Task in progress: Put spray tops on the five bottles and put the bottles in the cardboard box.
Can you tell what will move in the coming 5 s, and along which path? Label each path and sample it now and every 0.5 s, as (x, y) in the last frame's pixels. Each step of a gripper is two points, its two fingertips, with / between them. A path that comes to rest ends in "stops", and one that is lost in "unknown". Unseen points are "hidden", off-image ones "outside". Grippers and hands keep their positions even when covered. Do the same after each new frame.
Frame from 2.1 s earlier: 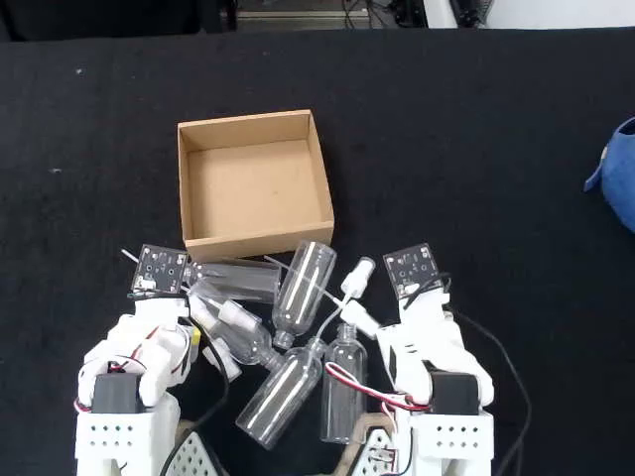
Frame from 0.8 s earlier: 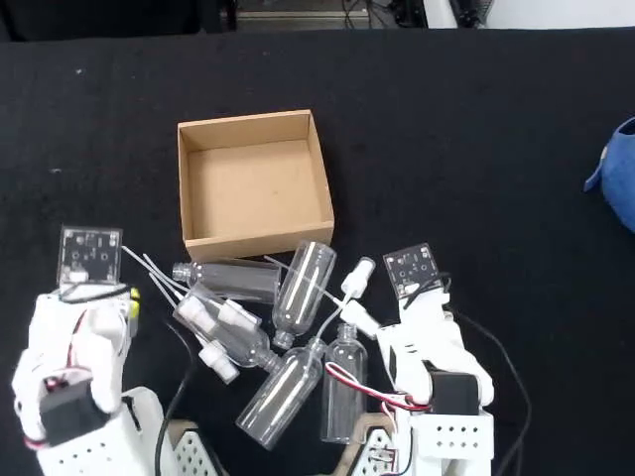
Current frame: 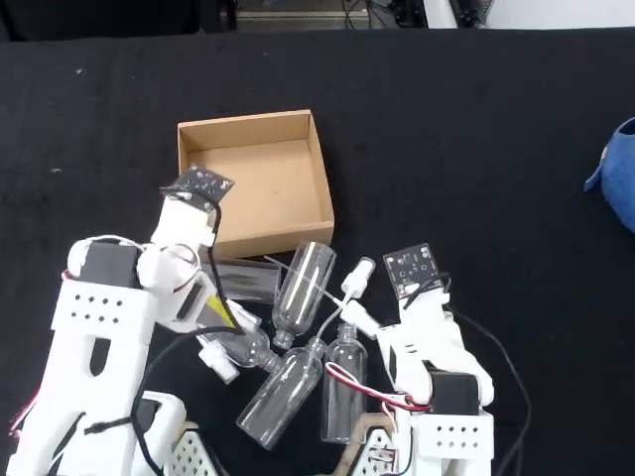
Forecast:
clear plastic bottle: (226, 328) (226, 328) (227, 331) (218, 344) (226, 345) (216, 327) (161, 287) (50, 298) (45, 348) stops
white spray top with tube: (202, 341) (202, 341) (198, 353) (176, 396) (175, 392) stops
white spray top with tube: hidden hidden (182, 299) (154, 323) stops
left gripper: (198, 305)/(234, 328) (212, 319)/(234, 371) (218, 319)/(220, 383) (208, 319)/(212, 371) (211, 323)/(212, 370) (196, 310)/(200, 354) (137, 283)/(153, 323) (24, 307)/(66, 326) (23, 353)/(70, 372) (28, 340)/(75, 360) (33, 330)/(79, 354)
right gripper: (393, 335)/(407, 332) (393, 335)/(407, 332) (393, 335)/(407, 332) (393, 335)/(407, 332) (393, 335)/(407, 332) (393, 335)/(407, 332) (396, 333)/(410, 329) (419, 317)/(433, 308) (443, 297)/(457, 284) (366, 334)/(373, 313) (329, 351)/(334, 325)

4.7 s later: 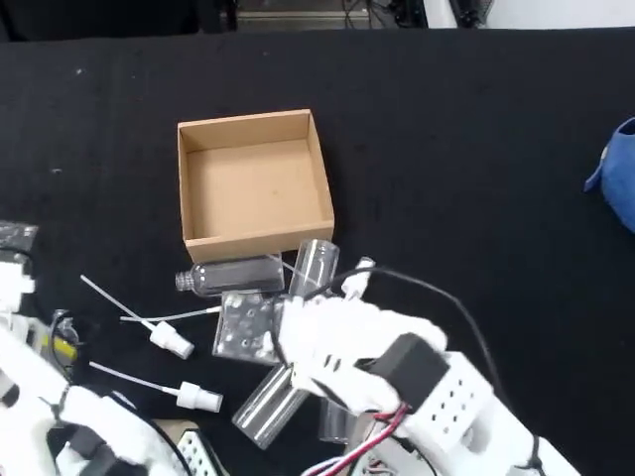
clear plastic bottle: (48, 352) (40, 349) hidden hidden hidden hidden hidden hidden hidden hidden (206, 196)
white spray top with tube: (175, 390) (175, 390) (175, 390) (175, 390) (175, 390) (175, 390) (175, 387) (194, 347) (277, 303) (394, 275) (488, 253)
left gripper: (30, 335)/(77, 355) (35, 327)/(80, 354) (19, 323)/(52, 351) outside outside outside outside outside outside outside (184, 166)/(237, 171)
right gripper: (335, 349)/(339, 325) (325, 353)/(331, 325) (313, 353)/(320, 323) (259, 374)/(267, 342) (206, 401)/(215, 368) (190, 413)/(202, 380) (191, 407)/(200, 383) (208, 364)/(216, 344) (281, 319)/(294, 306) (386, 288)/(404, 286) (471, 265)/(492, 270)

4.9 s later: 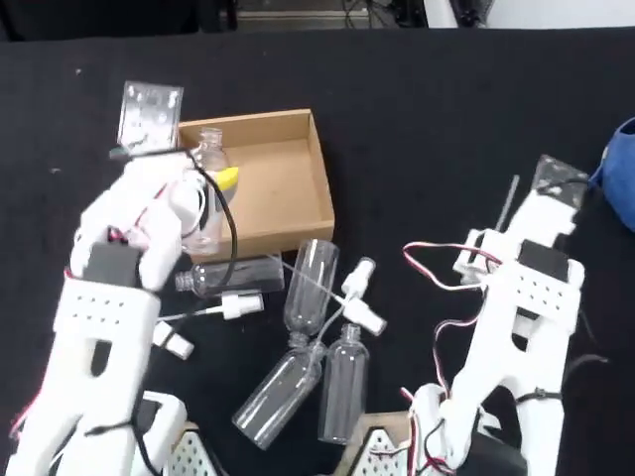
clear plastic bottle: (206, 194) (206, 205) (206, 215) (206, 217) (206, 217) (206, 216) (214, 215) (238, 213) (240, 209) stops
white spray top with tube: (488, 253) hidden hidden (481, 297) (479, 304) (489, 287) (473, 234) (344, 102) (257, 64) (248, 95) (253, 102)
left gripper: (185, 164)/(238, 170) (180, 174)/(235, 177) (175, 184)/(232, 185) (174, 186)/(231, 186) (174, 186)/(231, 186) (173, 185)/(231, 185) (182, 184)/(239, 185) (209, 182)/(264, 189) (215, 179)/(269, 190) (225, 180)/(279, 198) (225, 180)/(279, 198)
right gripper: (470, 264)/(492, 271) (472, 270)/(491, 268) (474, 276)/(490, 264) (472, 316)/(468, 296) (471, 323)/(467, 303) (474, 281)/(483, 269) (451, 205)/(477, 200) (318, 78)/(361, 71) (228, 40)/(274, 33) (220, 68)/(265, 60) (228, 74)/(272, 66)

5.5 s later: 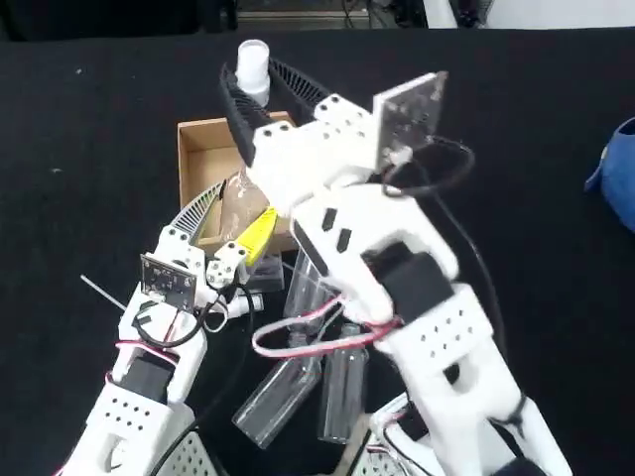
clear plastic bottle: (244, 210) (244, 210) (244, 210) (208, 192) (191, 151) (201, 126) (207, 131) (211, 140) (211, 141) (209, 144) (207, 147)
white spray top with tube: (251, 97) (252, 138) (253, 178) (202, 155) (180, 106) (193, 84) (201, 95) (206, 106) (208, 108) (205, 113) (203, 117)
left gripper: (225, 180)/(279, 198) (225, 180)/(279, 198) (225, 180)/(279, 198) (178, 163)/(237, 169) (159, 122)/(216, 121) (173, 101)/(225, 99) (180, 108)/(230, 108) (186, 117)/(234, 118) (188, 118)/(235, 120) (185, 118)/(237, 120) (183, 118)/(238, 121)
right gripper: (225, 64)/(269, 58) (229, 100)/(266, 88) (232, 135)/(264, 119) (340, 151)/(365, 143) (371, 174)/(386, 172) stops

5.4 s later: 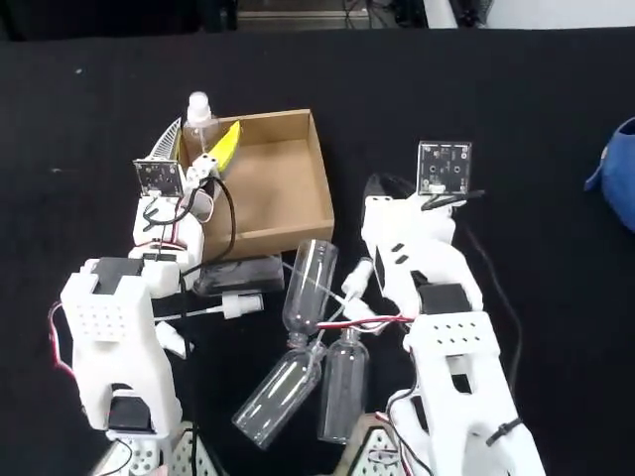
left gripper: (181, 118)/(239, 121) (178, 117)/(236, 121) (177, 114)/(235, 119) (172, 99)/(233, 105) (155, 65)/(224, 69) (130, 72)/(204, 77) (51, 184)/(126, 174) (101, 244)/(179, 258) (157, 278)/(214, 317) (252, 332)/(304, 373) (256, 348)/(309, 389)
right gripper: (372, 176)/(386, 174) (372, 176)/(386, 174) (372, 176)/(386, 174) (372, 176)/(386, 174) (372, 176)/(386, 174) (372, 178)/(385, 177) (372, 178)/(385, 177) (372, 178)/(385, 177) (372, 178)/(385, 177) (431, 178)/(443, 178) (432, 175)/(444, 175)

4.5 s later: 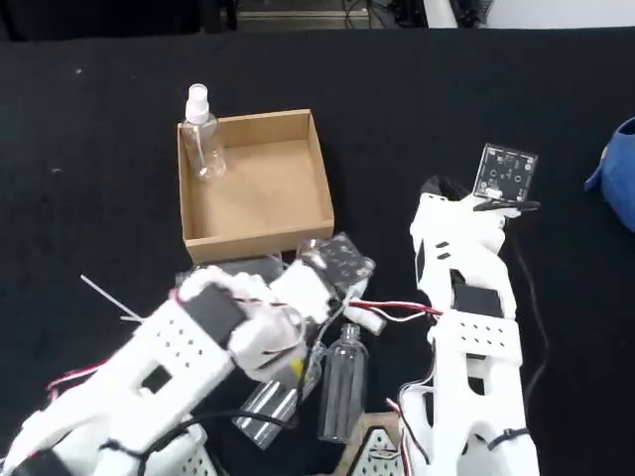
clear plastic bottle: (279, 396) (279, 396) (275, 393) (263, 389) (246, 373) (182, 337) (88, 315) (10, 346) (2, 375) hidden hidden
left gripper: (252, 332)/(304, 373) (256, 348)/(309, 389) (256, 359)/(308, 401) (252, 365)/(293, 405) (238, 354)/(265, 393) (176, 318)/(201, 364) (86, 297)/(111, 344) (0, 335)/(22, 356) (0, 365)/(14, 382) outside outside
right gripper: (431, 178)/(443, 178) (432, 175)/(444, 175) (434, 174)/(446, 174) (434, 174)/(446, 174) (434, 174)/(446, 174) (434, 174)/(446, 174) (431, 173)/(443, 173) (416, 174)/(428, 173) (402, 178)/(414, 177) stops

